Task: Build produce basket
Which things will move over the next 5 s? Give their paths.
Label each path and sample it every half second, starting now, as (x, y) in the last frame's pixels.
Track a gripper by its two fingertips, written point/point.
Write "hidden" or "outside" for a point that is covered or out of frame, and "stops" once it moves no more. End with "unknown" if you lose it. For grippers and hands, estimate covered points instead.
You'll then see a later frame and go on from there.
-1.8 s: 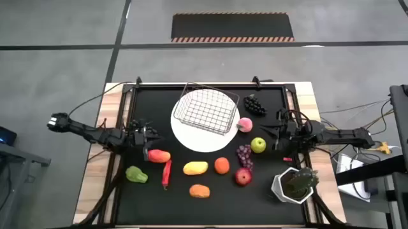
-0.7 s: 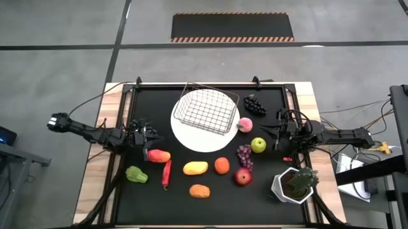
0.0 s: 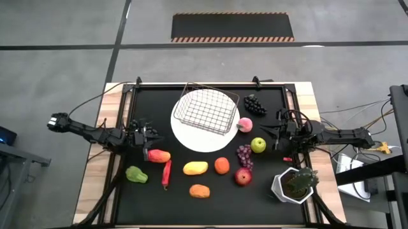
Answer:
left gripper: (164, 138)/(164, 137) (164, 138)/(164, 137) (164, 138)/(164, 137) (164, 138)/(164, 137) (164, 138)/(164, 137) (160, 132)/(160, 131) (155, 125)/(155, 124) (171, 133)/(171, 132) (186, 140)/(186, 139) (195, 151)/(196, 146) (193, 166)/(197, 152)
right gripper: (259, 127)/(259, 125) (259, 127)/(259, 125) (259, 127)/(259, 125) (259, 127)/(259, 125) (259, 127)/(259, 125) (261, 125)/(261, 123) (263, 122)/(263, 121) (264, 120)/(264, 118) (265, 117)/(265, 115) stops

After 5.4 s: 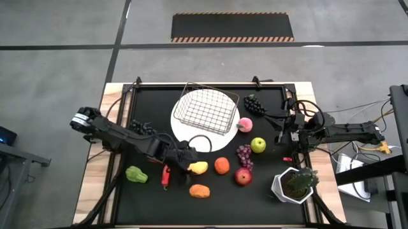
yellow mango: (196, 168) (196, 168) (196, 168) (198, 169) (202, 164) (209, 134) (202, 101) (207, 103) (205, 104) hidden hidden
left gripper: (192, 179)/(197, 157) (195, 180)/(199, 156) (195, 180)/(199, 157) (198, 176)/(200, 162) (202, 171)/(204, 158) (206, 141)/(209, 127) (198, 109)/(202, 96) (201, 109)/(210, 99) (200, 109)/(208, 100) (200, 115)/(206, 101) (200, 121)/(204, 103)

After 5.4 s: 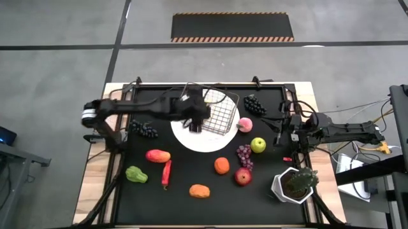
pink peach: (245, 125) (245, 125) (245, 125) (245, 125) (245, 125) (245, 125) (245, 125) (245, 125) (244, 124) (242, 123) (248, 115)
left gripper: (201, 125)/(203, 104) (205, 139)/(205, 124) (198, 133)/(195, 119) (193, 128)/(190, 115) (192, 128)/(188, 115) (192, 128)/(188, 115) (192, 127)/(187, 114) (192, 127)/(187, 114) (192, 127)/(187, 114) (192, 127)/(187, 114) (190, 124)/(185, 111)
right gripper: (261, 119)/(261, 117) (261, 119)/(261, 117) (255, 118)/(255, 115) (248, 123)/(247, 115) (241, 130)/(240, 117) (240, 132)/(239, 116) (242, 132)/(240, 116) (242, 132)/(240, 116) (242, 131)/(240, 116) (242, 130)/(240, 116) (247, 122)/(245, 109)

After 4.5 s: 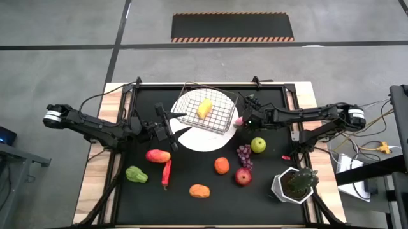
pink peach: (242, 123) (248, 115) (238, 106) (224, 105) (217, 107) (215, 123) stops
left gripper: (192, 127)/(187, 114) (190, 124)/(185, 111) (189, 122)/(184, 110) (189, 122)/(184, 109) (189, 122)/(184, 109) (189, 122)/(184, 109) (190, 122)/(185, 109) (192, 124)/(187, 111) (187, 146)/(185, 132) (164, 166)/(167, 146) (158, 167)/(162, 146)
right gripper: (242, 130)/(240, 116) (247, 122)/(245, 109) (239, 112)/(236, 99) (224, 112)/(223, 98) (216, 114)/(218, 101) (214, 116)/(219, 98) (225, 116)/(228, 98) (227, 134)/(229, 104) (234, 127)/(240, 109) stops

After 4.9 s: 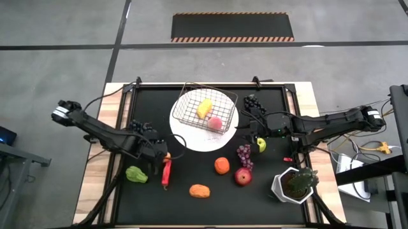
red-orange mango: (158, 156) hidden hidden hidden hidden (180, 139) (195, 110) (196, 104) hidden (192, 111) (192, 113)
left gripper: (158, 167)/(162, 146) (158, 168)/(162, 147) (157, 167)/(162, 148) (157, 163)/(161, 150) (157, 163)/(161, 150) (177, 150)/(176, 136) (198, 115)/(190, 104) (201, 108)/(190, 100) (200, 110)/(188, 103) (202, 111)/(185, 101) (204, 113)/(187, 102)
right gripper: (235, 127)/(241, 111) (235, 127)/(241, 111) (235, 128)/(241, 111) (235, 129)/(241, 112) (236, 130)/(241, 113) (238, 130)/(242, 113) (240, 129)/(245, 113) (244, 129)/(248, 112) stops

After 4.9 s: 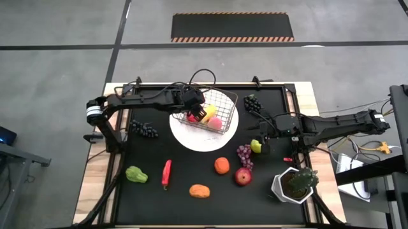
green apple: (258, 145) (258, 145) (258, 145) (258, 145) (258, 145) (258, 144) (258, 144) (262, 138) (269, 132) (271, 129) (272, 128)
left gripper: (202, 110)/(185, 100) (210, 125)/(195, 108) (211, 139)/(207, 122) (209, 132)/(200, 118) (205, 129)/(195, 116) (195, 124)/(187, 111) (186, 118)/(179, 107) (182, 115)/(172, 104) (180, 113)/(165, 102) stops
right gripper: (245, 128)/(249, 111) (245, 129)/(250, 110) (248, 137)/(257, 121) (256, 148)/(256, 133) (259, 152)/(254, 136) (259, 151)/(254, 137) (260, 150)/(254, 137) (265, 145)/(260, 132) (270, 139)/(266, 125) (272, 136)/(270, 123) (271, 135)/(271, 122)

